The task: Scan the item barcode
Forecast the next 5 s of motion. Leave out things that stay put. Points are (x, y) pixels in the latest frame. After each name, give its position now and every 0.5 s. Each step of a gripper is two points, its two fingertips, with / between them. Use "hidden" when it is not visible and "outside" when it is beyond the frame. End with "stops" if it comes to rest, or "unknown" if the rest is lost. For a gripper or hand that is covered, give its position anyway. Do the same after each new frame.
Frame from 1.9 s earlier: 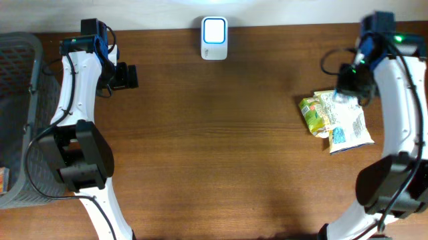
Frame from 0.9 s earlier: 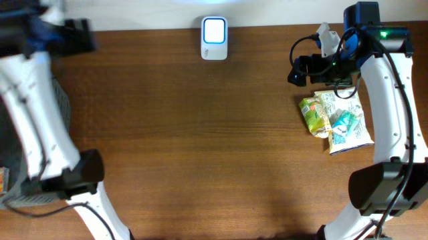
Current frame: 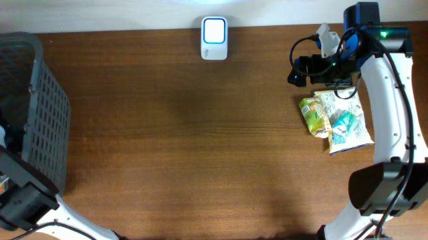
small orange packet: (2, 181) (2, 181) hidden hidden hidden hidden (214, 123) (225, 120) (225, 108) (225, 95) hidden
robot's left gripper: (6, 170)/(30, 153) outside/(17, 170) (5, 187)/(5, 187) outside (190, 97)/(190, 97) (180, 86)/(205, 84) (102, 81)/(132, 67) stops
robot's right gripper: (288, 80)/(318, 79) (288, 80)/(318, 79) (288, 79)/(318, 79) (288, 79)/(318, 79) (288, 78)/(318, 77) (269, 83)/(297, 83) (173, 130)/(192, 122) (217, 126)/(237, 122) (226, 111)/(236, 109) (226, 118)/(226, 118) (257, 61)/(257, 61)

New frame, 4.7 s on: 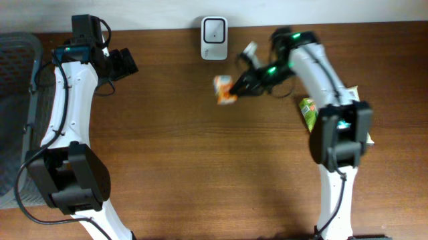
small orange packet: (225, 90) hidden hidden hidden hidden (342, 11) (350, 95) (337, 177) (334, 193) (334, 193) hidden
robot's right gripper: (231, 94)/(231, 94) (266, 57)/(266, 57) (238, 4)/(238, 4) (227, 25)/(227, 25) (227, 29)/(227, 29) (302, 12)/(302, 12) (358, 93)/(361, 93) (345, 74)/(382, 79) (361, 113)/(420, 106) (335, 116)/(383, 114) (303, 145)/(339, 142)

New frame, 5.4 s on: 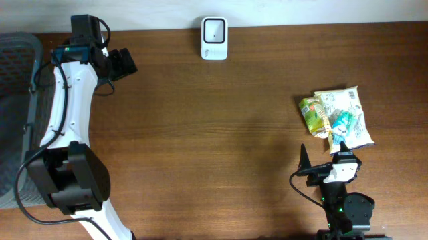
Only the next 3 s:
robot's left gripper: (102, 81)/(131, 67) (60, 56)/(101, 45) (91, 144)/(130, 140) (97, 154)/(135, 151) stops

